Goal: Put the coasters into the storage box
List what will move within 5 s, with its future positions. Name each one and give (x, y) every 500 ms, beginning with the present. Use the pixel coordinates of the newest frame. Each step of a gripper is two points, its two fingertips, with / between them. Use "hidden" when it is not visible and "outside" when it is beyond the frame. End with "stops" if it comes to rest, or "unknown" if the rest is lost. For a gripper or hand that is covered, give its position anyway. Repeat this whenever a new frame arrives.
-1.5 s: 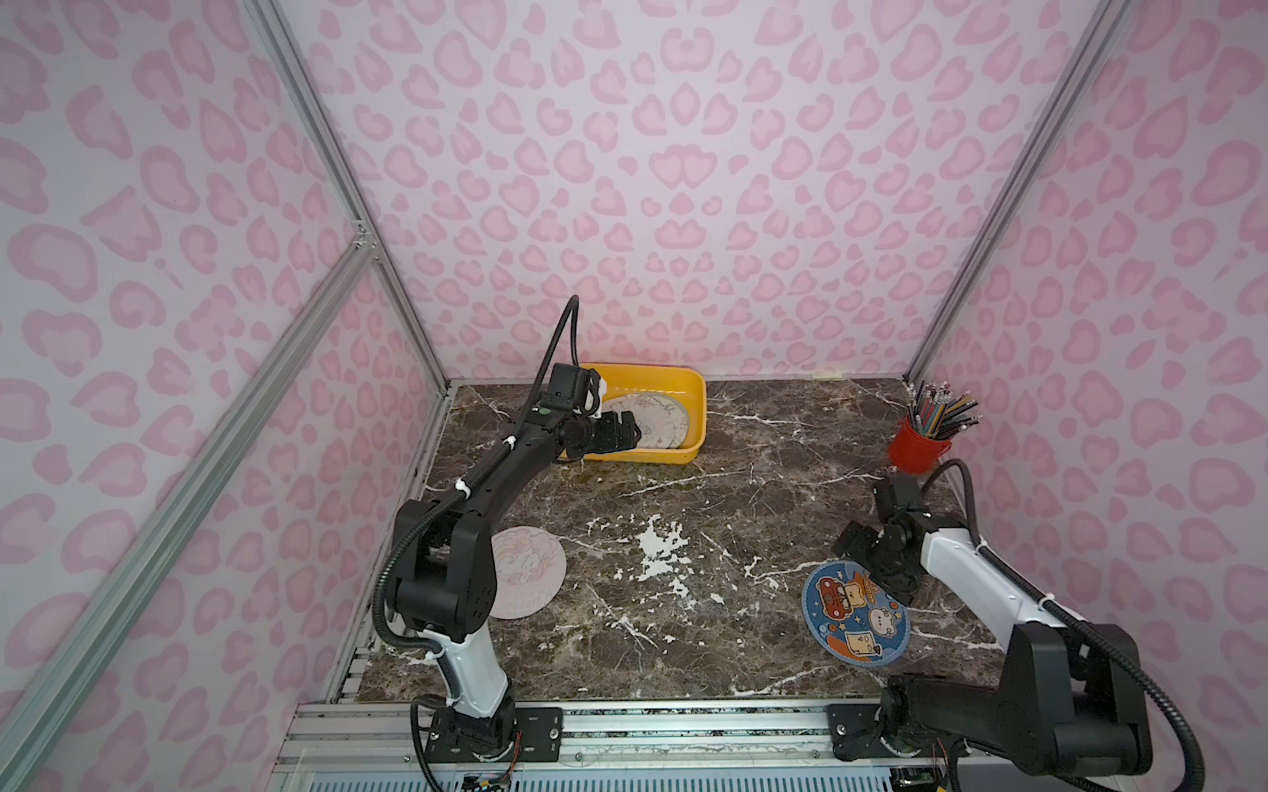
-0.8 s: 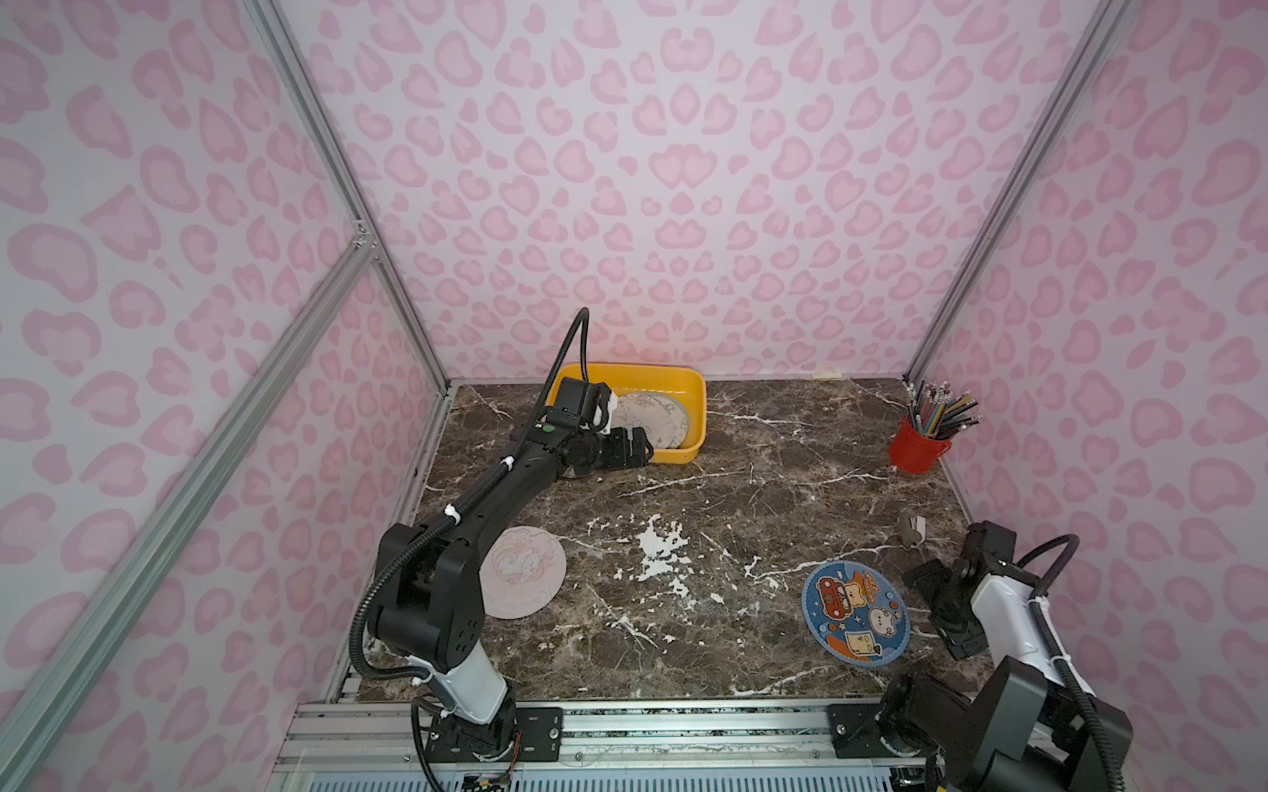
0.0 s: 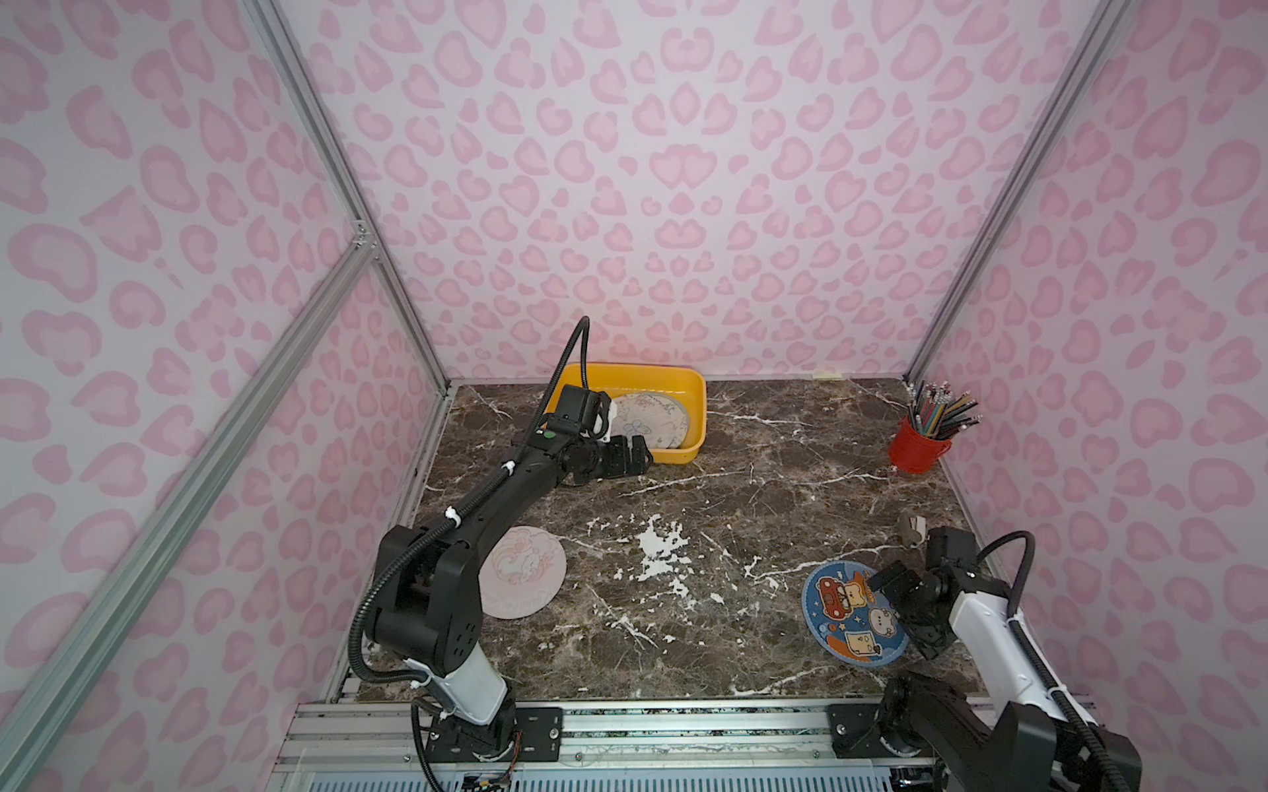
blue cartoon coaster: (856, 612) (811, 593) (766, 574) (757, 570) (713, 568) (676, 566) stops
robot's left gripper: (609, 468)/(652, 460) (608, 474)/(651, 466) (608, 480)/(651, 472) (607, 498)/(651, 490) (603, 520)/(647, 512) (598, 543)/(642, 536) (614, 570)/(641, 567) (620, 565)/(642, 562) stops
robot's right gripper: (872, 594)/(909, 643) (801, 569)/(834, 611) (761, 570)/(805, 598) (765, 569)/(814, 582) (724, 568)/(771, 571) (682, 561)/(726, 562) (700, 554)/(733, 556) (701, 560)/(726, 561) (699, 562)/(719, 562) (698, 562)/(715, 563) (704, 566)/(708, 566)

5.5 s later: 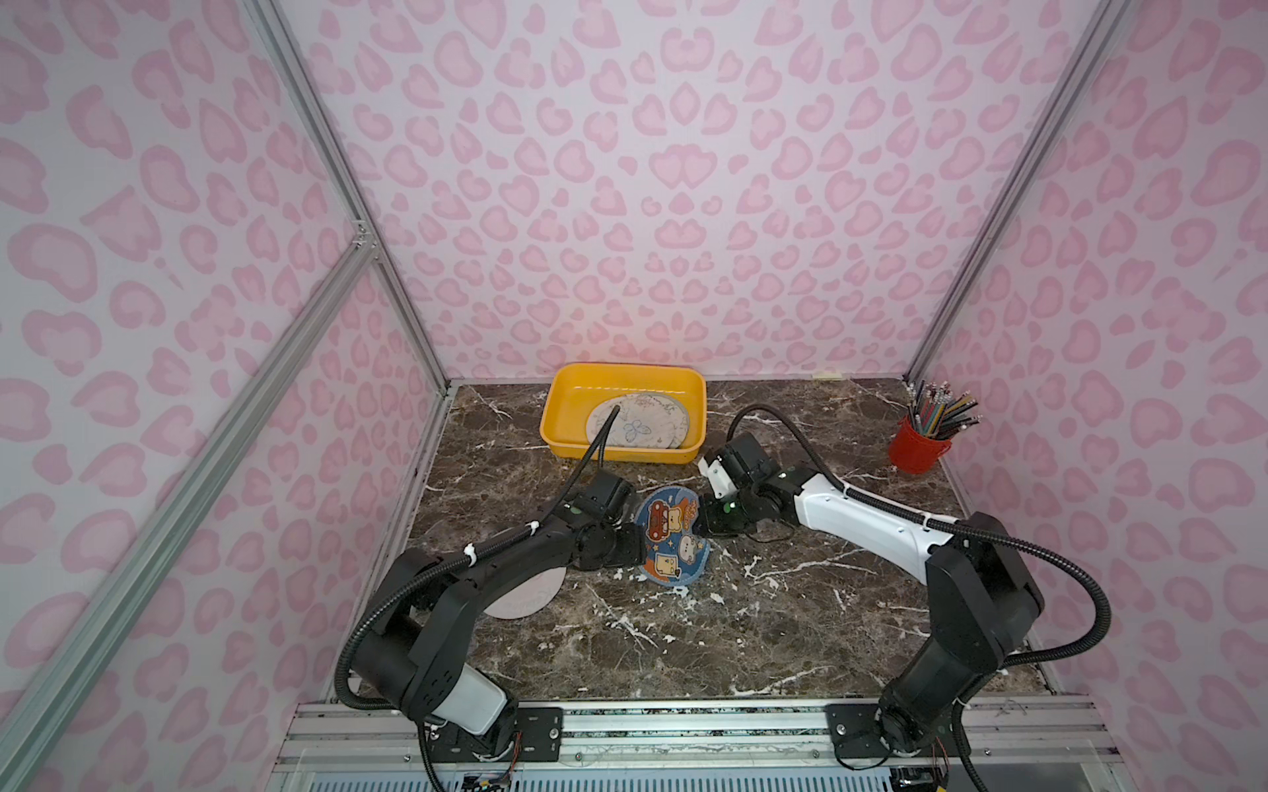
blue cartoon coaster: (672, 535) (663, 463) (637, 408) (626, 393) (639, 402) (646, 415) stops
robot's left gripper: (614, 559)/(645, 554) (592, 557)/(631, 548) (584, 561)/(625, 551) (578, 567)/(621, 555) (575, 566)/(619, 554) (568, 564)/(613, 552) (536, 561)/(584, 543) (469, 569)/(516, 539) (453, 579)/(494, 542) (460, 589)/(500, 553) (469, 590)/(510, 556)
robot's right gripper: (694, 530)/(696, 530) (676, 466)/(678, 466) (648, 407)/(650, 407) (628, 397)/(629, 397) (660, 406)/(661, 407) (663, 408)/(687, 411) (662, 408)/(692, 411) (651, 436)/(689, 435) (650, 429)/(689, 428) (651, 427)/(690, 425) (661, 429)/(702, 428)

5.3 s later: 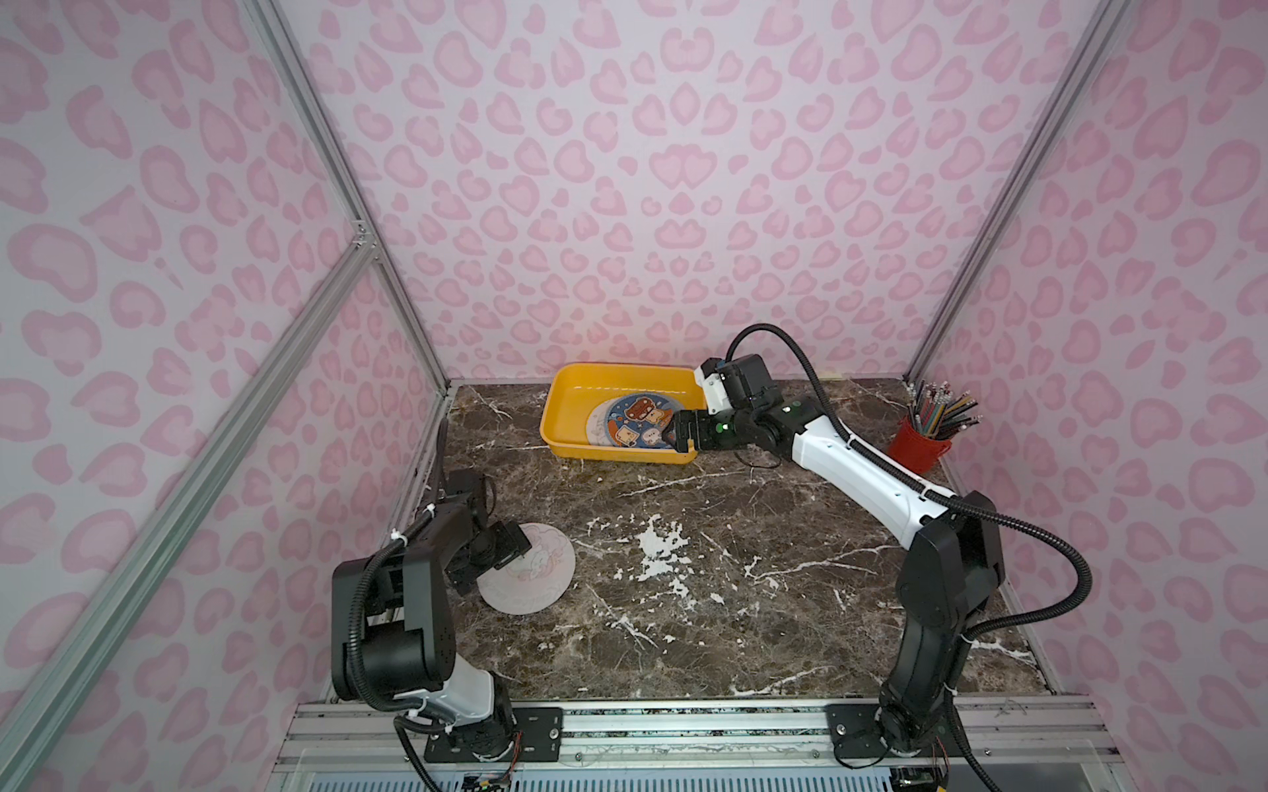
pale pink coaster: (525, 568) (555, 556) (606, 541) (620, 539) (623, 539) (628, 539) (641, 542) stops
robot's left gripper: (482, 588)/(524, 557) (512, 575)/(558, 553) (562, 560)/(609, 550) (573, 546)/(619, 535) (568, 537)/(613, 526) (589, 533)/(633, 525) (588, 544)/(630, 538) (589, 552)/(625, 546) (600, 546)/(629, 541) stops
robot's right gripper: (663, 435)/(704, 434) (665, 441)/(706, 440) (668, 459)/(708, 458) (662, 500)/(701, 497) (651, 520)/(688, 517) (658, 525)/(692, 523) (676, 538)/(705, 537) (676, 538)/(698, 538) (674, 536)/(690, 536) stops

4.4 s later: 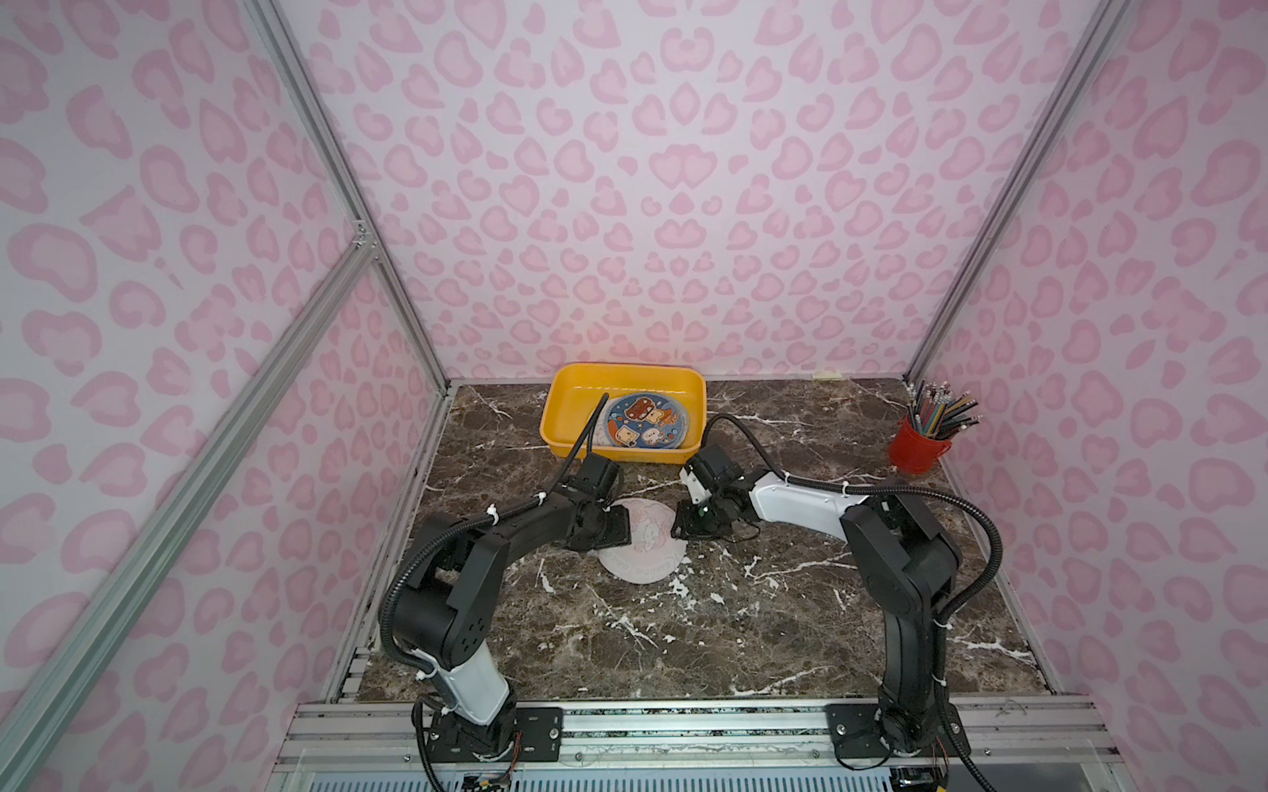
pale pink coaster: (642, 541) (642, 543) (641, 545) (631, 518) (628, 465) (656, 420) (655, 405) (635, 418) stops
robot's left gripper: (603, 543)/(630, 538) (605, 546)/(625, 542) (608, 553)/(614, 551) (610, 532)/(613, 531) (627, 464)/(629, 464) (656, 413)/(658, 412) (643, 399)/(644, 399) (593, 421)/(623, 414) (560, 455)/(605, 449) (511, 495)/(560, 493) (496, 500)/(545, 498)
robot's right gripper: (672, 536)/(686, 536) (674, 535)/(688, 535) (679, 535)/(692, 536) (685, 536)/(706, 538) (688, 524)/(713, 528) (707, 516)/(732, 522) (715, 506)/(740, 514) (716, 499)/(744, 507) (745, 471)/(786, 476) (804, 457)/(852, 461) (833, 482)/(884, 486)

